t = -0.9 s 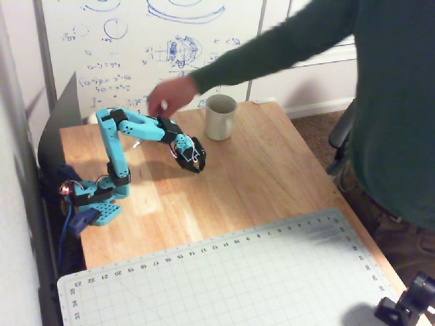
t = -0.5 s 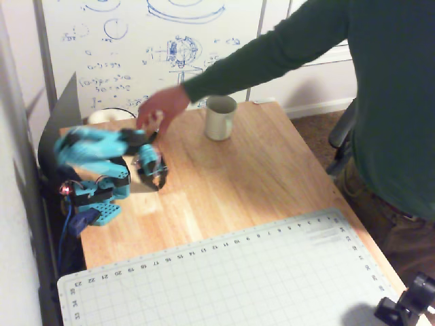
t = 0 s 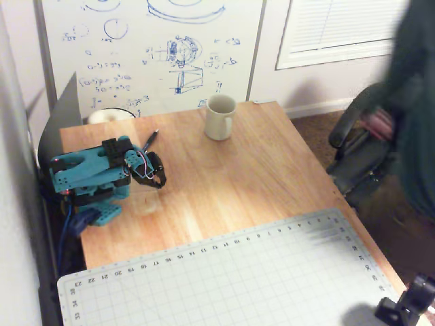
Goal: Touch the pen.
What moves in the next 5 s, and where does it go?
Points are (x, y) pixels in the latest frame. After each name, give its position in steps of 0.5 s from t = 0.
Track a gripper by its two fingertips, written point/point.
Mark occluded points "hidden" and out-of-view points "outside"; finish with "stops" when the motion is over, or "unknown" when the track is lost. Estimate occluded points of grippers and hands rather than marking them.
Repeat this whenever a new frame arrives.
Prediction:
black robot gripper: (160, 187)/(164, 185) (160, 187)/(164, 185) (160, 187)/(164, 185) (160, 187)/(164, 185) (163, 156)/(167, 152) (158, 143)/(160, 140) (137, 145)/(139, 142) (145, 143)/(147, 140) (143, 149)/(145, 146) (149, 151)/(151, 148) (149, 151)/(151, 148)

